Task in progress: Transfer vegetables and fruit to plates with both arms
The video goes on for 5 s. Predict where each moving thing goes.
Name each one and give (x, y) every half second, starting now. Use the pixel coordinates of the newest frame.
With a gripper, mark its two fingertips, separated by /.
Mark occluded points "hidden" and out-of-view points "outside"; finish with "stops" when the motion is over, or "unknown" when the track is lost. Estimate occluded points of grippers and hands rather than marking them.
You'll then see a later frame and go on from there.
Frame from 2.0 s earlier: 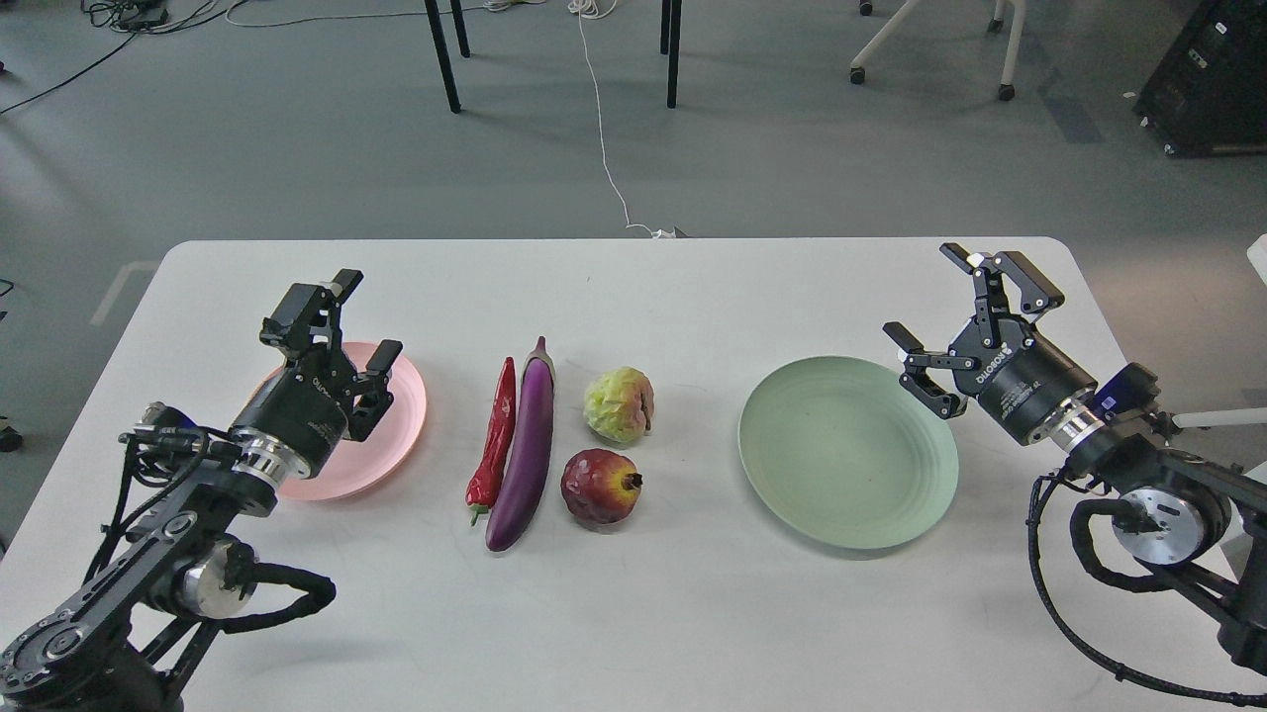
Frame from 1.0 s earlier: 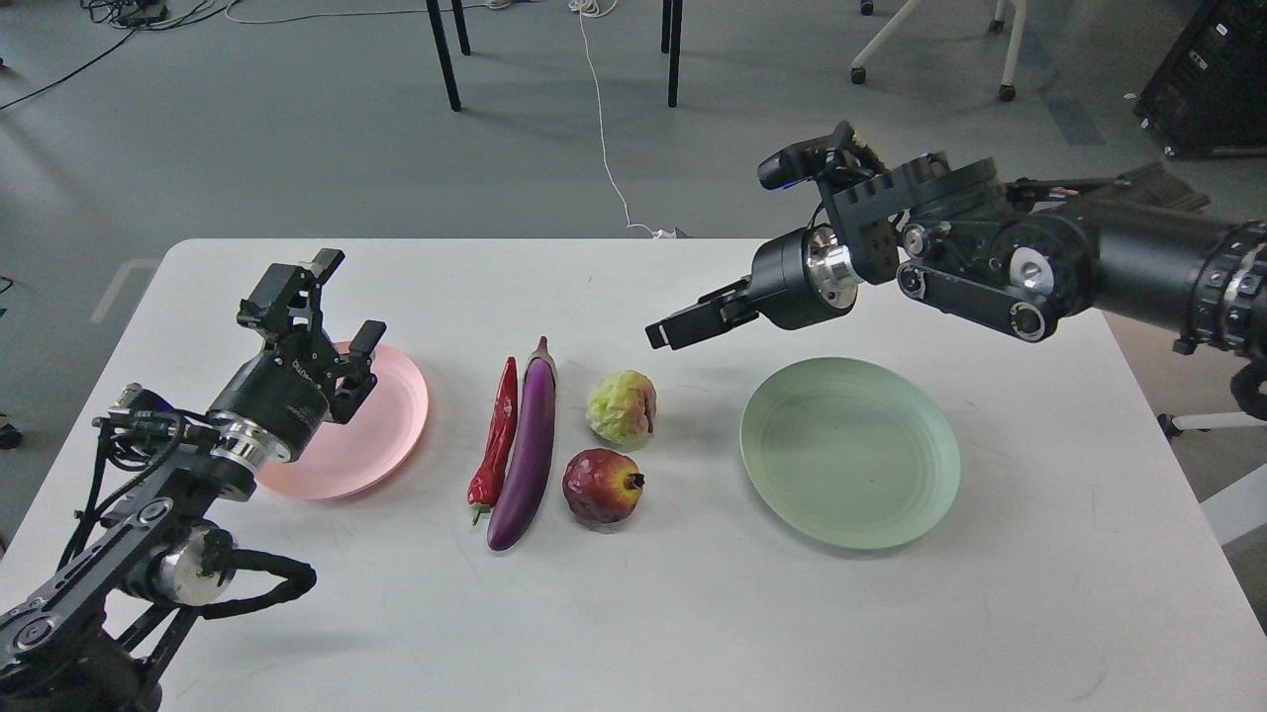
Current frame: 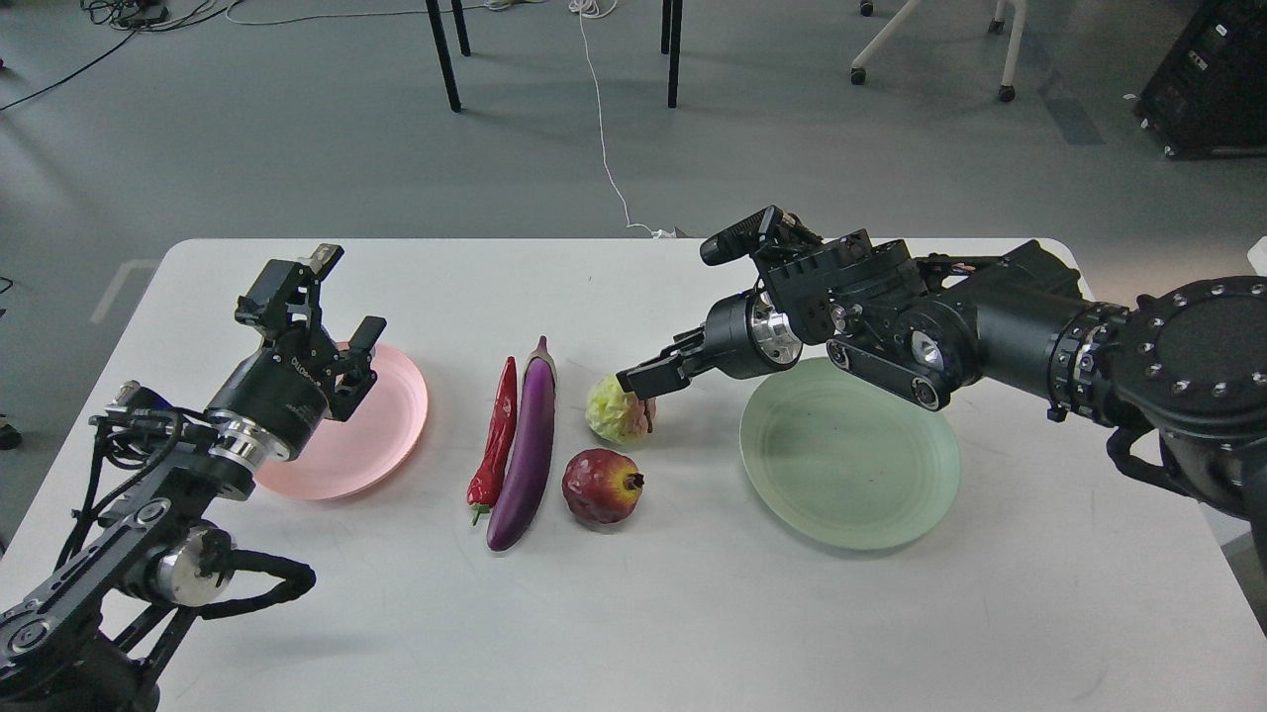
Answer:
yellow-green round fruit: (620, 405) (620, 405) (620, 405) (620, 405) (619, 405) (610, 405) (600, 364) (586, 265) (855, 315) (894, 414) (884, 440)
robot's right gripper: (623, 381)/(676, 348) (621, 378)/(676, 352) (616, 403)/(669, 378) (609, 411)/(662, 387) (603, 408)/(645, 390) (606, 404)/(637, 391) (594, 353)/(620, 343) (586, 264)/(604, 257) (857, 303)/(874, 292) (891, 414)/(912, 395) (867, 425)/(912, 382)

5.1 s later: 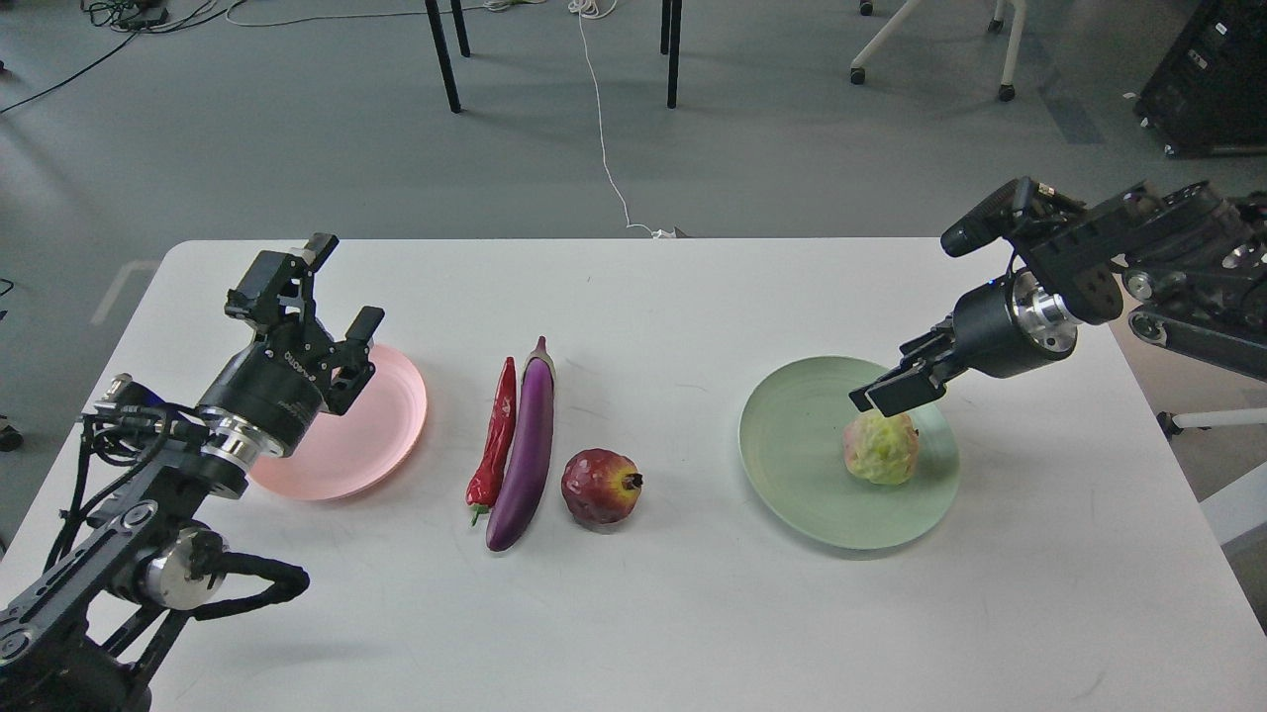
dark red pomegranate: (602, 487) (602, 487) (602, 487) (602, 487) (602, 487) (601, 487) (600, 487) (600, 486) (596, 477) (584, 444) (773, 380)
robot's left gripper: (327, 239)/(375, 306) (327, 240)/(374, 307) (324, 244)/(371, 310) (322, 244)/(369, 311) (317, 242)/(363, 309) (310, 242)/(358, 309) (301, 241)/(349, 308) (301, 247)/(349, 314) (303, 248)/(351, 315) stops
robot's right gripper: (860, 405)/(906, 362) (673, 426)/(714, 374) (609, 470)/(648, 413) (580, 477)/(626, 430) (568, 478)/(614, 432) (574, 482)/(617, 432) (575, 503)/(616, 452) (581, 499)/(616, 457) (588, 485)/(608, 460) (573, 445)/(592, 417) (773, 383)/(791, 354)

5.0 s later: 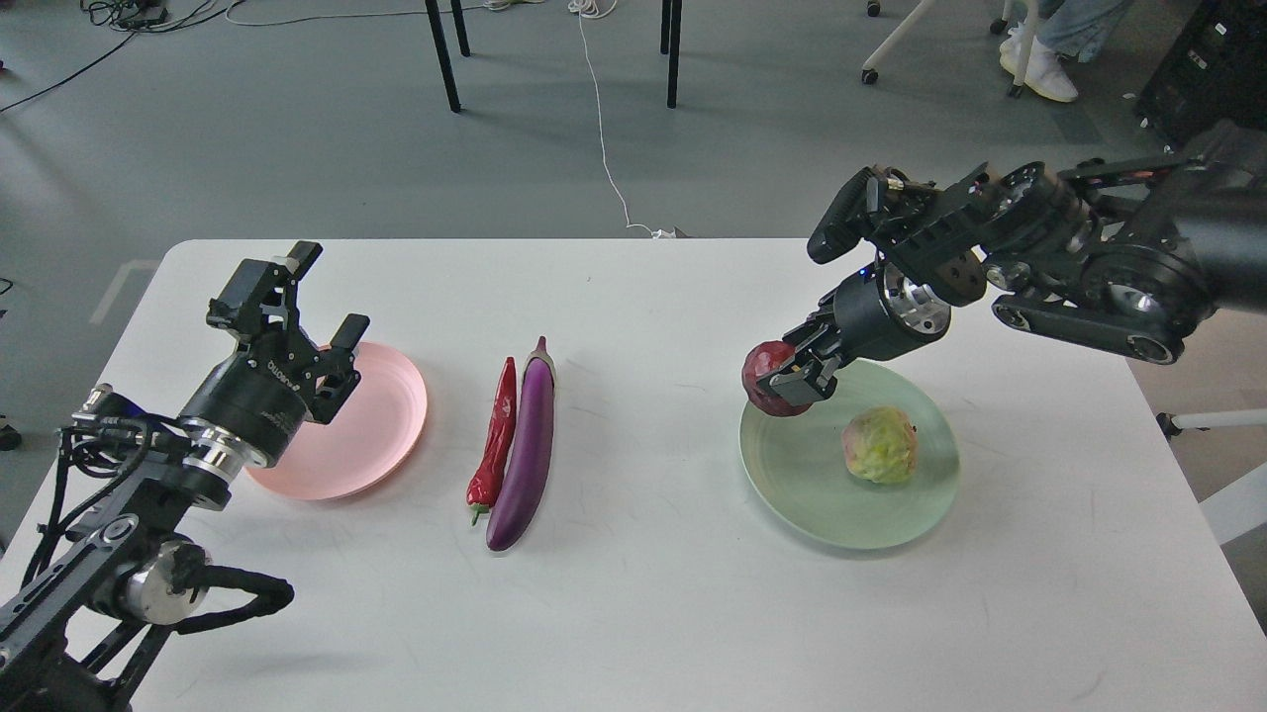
dark red pomegranate: (780, 378) (799, 394) (794, 400) stops
long purple eggplant: (527, 447) (527, 447) (527, 447) (527, 447) (527, 447) (528, 447) (534, 447) (545, 436) (534, 371) (327, 382) (301, 414)
robot's left gripper: (313, 246)/(361, 313) (311, 241)/(360, 308) (302, 208)/(342, 277) (563, 384)/(514, 357) (589, 420)/(522, 400) (566, 433)/(502, 417) (566, 442)/(535, 434) (553, 435)/(546, 434) (534, 330)/(525, 328) (313, 373)/(291, 369) (314, 391)/(239, 380)
robot's right gripper: (778, 384)/(796, 355) (771, 402)/(810, 350) (715, 254)/(765, 253) (862, 184)/(852, 251) (920, 193)/(906, 260) (920, 197)/(906, 265) (922, 199)/(908, 266) (922, 199)/(907, 266) (918, 197)/(904, 264) (902, 201)/(888, 268) (901, 206)/(886, 273)

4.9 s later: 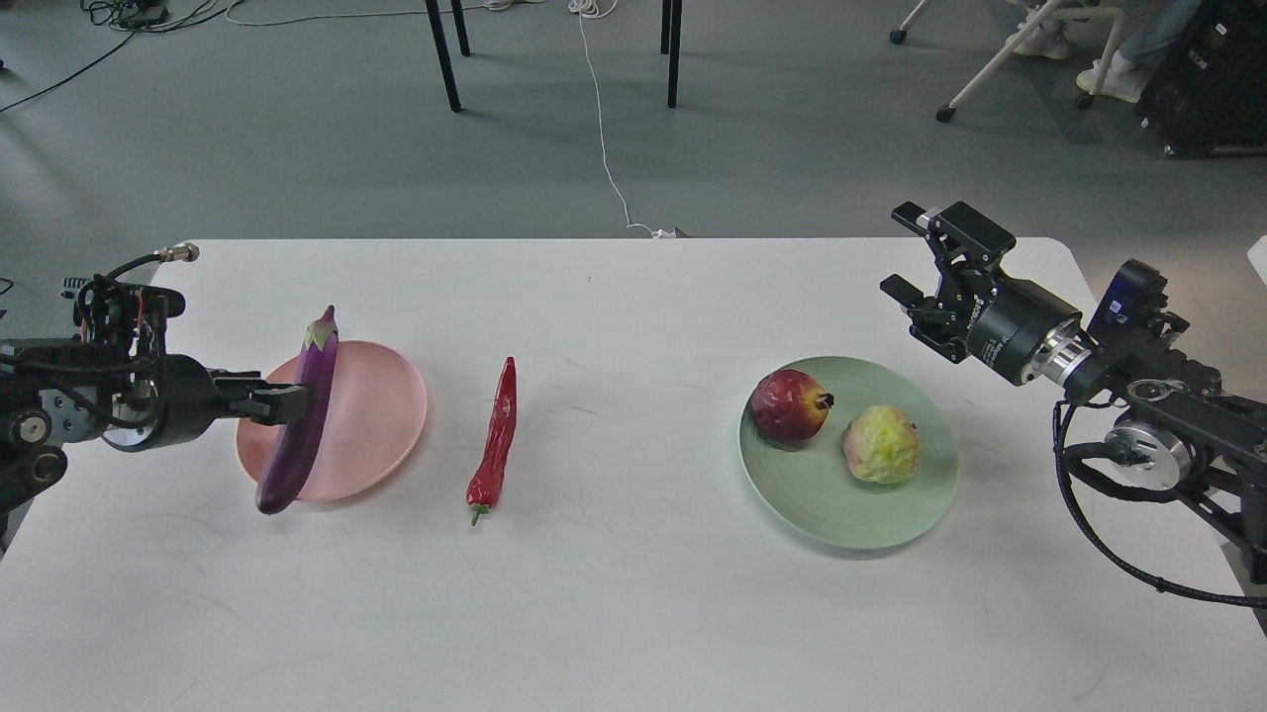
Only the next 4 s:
red chili pepper: (495, 439) (495, 439) (495, 439) (495, 439) (489, 436) (441, 409) (375, 390) (360, 408) (354, 415)
robot's left gripper: (315, 394)/(240, 383) (446, 341)/(379, 325) (530, 415)/(466, 393) (526, 439)/(465, 419) (518, 453)/(496, 446) (487, 425)/(479, 422) (391, 403)/(320, 385) (460, 225)/(424, 271) (331, 206)/(386, 275)
robot's right gripper: (901, 206)/(887, 273) (904, 206)/(890, 273) (909, 206)/(895, 273) (913, 201)/(898, 268) (915, 200)/(900, 268) (912, 200)/(896, 268) (900, 204)/(885, 271) (927, 169)/(904, 239) (974, 196)/(918, 268)

